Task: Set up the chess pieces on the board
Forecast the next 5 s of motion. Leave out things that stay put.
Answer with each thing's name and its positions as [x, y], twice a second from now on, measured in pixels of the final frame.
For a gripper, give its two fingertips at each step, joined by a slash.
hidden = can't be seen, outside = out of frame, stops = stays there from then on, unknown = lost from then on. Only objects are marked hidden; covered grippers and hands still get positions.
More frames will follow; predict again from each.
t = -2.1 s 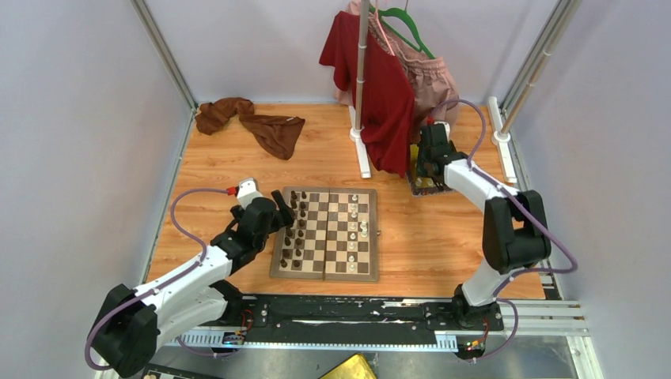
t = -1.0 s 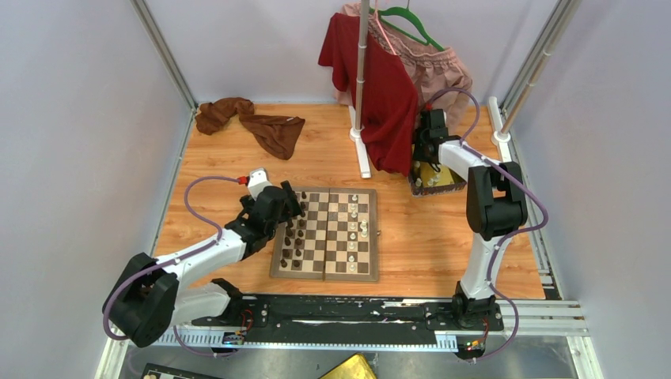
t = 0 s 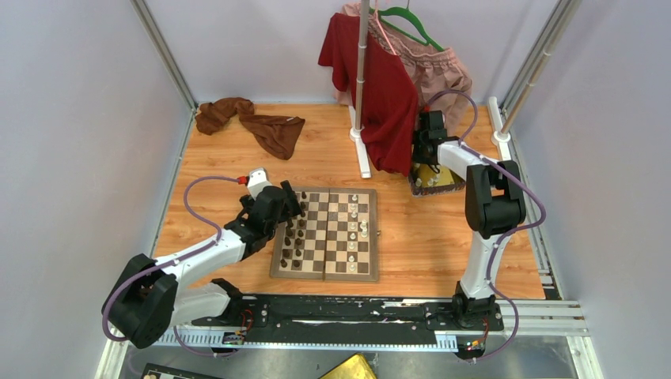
robot's right gripper: [417, 160]/[419, 160] [420, 161]/[422, 161] [420, 163]/[422, 163] [388, 184]/[389, 184] [370, 204]/[371, 204] [363, 212]/[365, 211] stops

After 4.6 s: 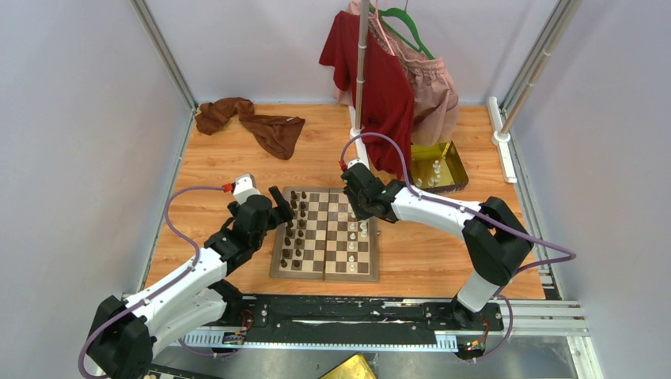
robot's left gripper: [260, 213]/[287, 202] [260, 213]/[287, 202] [262, 212]/[289, 202] [269, 211]/[295, 202] [274, 209]/[300, 200] [277, 205]/[304, 196] [278, 205]/[304, 196] [272, 203]/[298, 194] [263, 212]/[289, 202] [258, 219]/[285, 209] [259, 221]/[285, 211]
robot's right gripper: [358, 213]/[363, 210] [361, 206]/[367, 203] [410, 167]/[419, 167] [435, 171]/[444, 173] [437, 163]/[445, 165] [437, 164]/[444, 166] [440, 166]/[441, 166] [438, 158]/[439, 159] [399, 178]/[400, 178] [380, 224]/[382, 223] [369, 242]/[370, 241]

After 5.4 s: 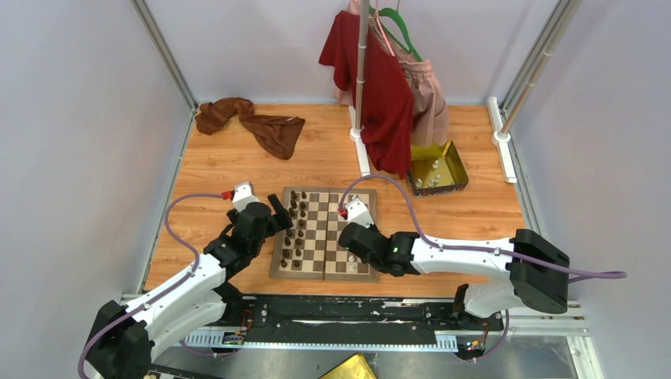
robot's left gripper: [259, 220]/[286, 210] [260, 221]/[286, 211] [260, 220]/[287, 211] [261, 220]/[287, 211] [261, 220]/[288, 210] [262, 220]/[288, 210] [262, 220]/[288, 210] [265, 218]/[291, 208] [269, 219]/[296, 209] [273, 215]/[299, 206] [272, 209]/[298, 199]
robot's right gripper: [363, 243]/[364, 242] [361, 244]/[363, 243] [361, 244]/[362, 243] [360, 242]/[361, 241] [357, 244]/[362, 241] [359, 243]/[364, 239] [375, 214]/[383, 211] [424, 168]/[438, 170] [431, 156]/[442, 159] stops

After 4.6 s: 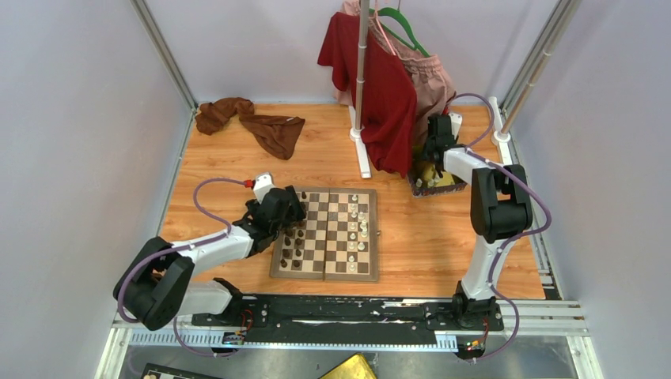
robot's left gripper: [273, 215]/[300, 205] [269, 207]/[296, 196] [262, 203]/[288, 192] [260, 205]/[286, 193] [257, 207]/[284, 194] [255, 207]/[282, 195] [253, 209]/[280, 196] [250, 210]/[277, 198] stops
robot's right gripper: [430, 155]/[440, 158] [431, 154]/[442, 158] [433, 155]/[442, 158] [433, 165]/[438, 167] [433, 166]/[439, 167] [435, 161]/[437, 161] [437, 159]/[437, 159] [424, 163]/[424, 163] [388, 187]/[388, 187] [372, 188]/[372, 188] [364, 193]/[364, 193]

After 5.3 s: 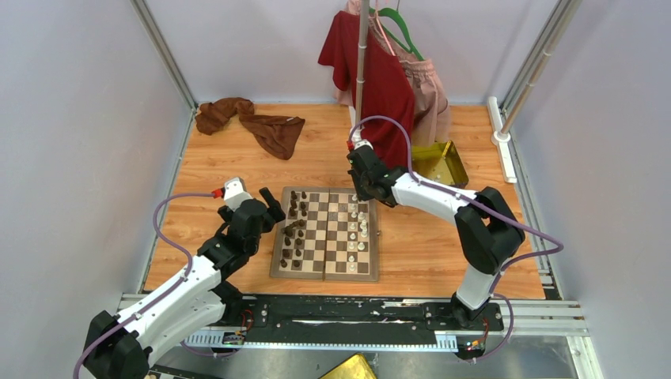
robot's right gripper: [362, 193]/[362, 193] [362, 194]/[362, 194] [359, 195]/[365, 193] [361, 186]/[366, 184] [363, 182]/[369, 180] [372, 180]/[378, 178] [420, 167]/[426, 167] [437, 155]/[442, 156] [442, 166]/[447, 168] [438, 174]/[443, 175] [437, 178]/[442, 179]

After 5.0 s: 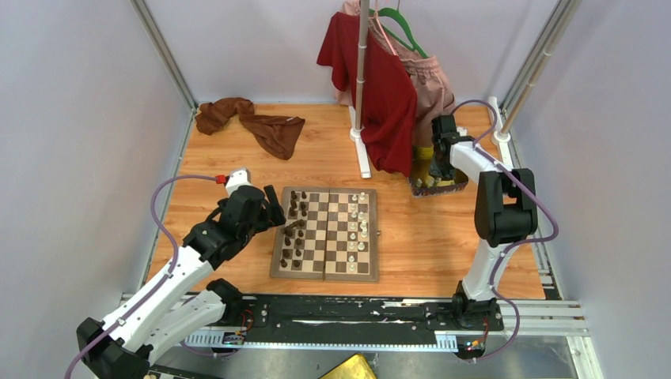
robot's right gripper: [437, 178]/[442, 179] [438, 176]/[442, 177] [439, 176]/[439, 176] [440, 167]/[440, 167] [411, 186]/[412, 186] [384, 233]/[384, 233] [370, 254]/[370, 254] [362, 260]/[362, 260] [363, 264]/[363, 264] stops

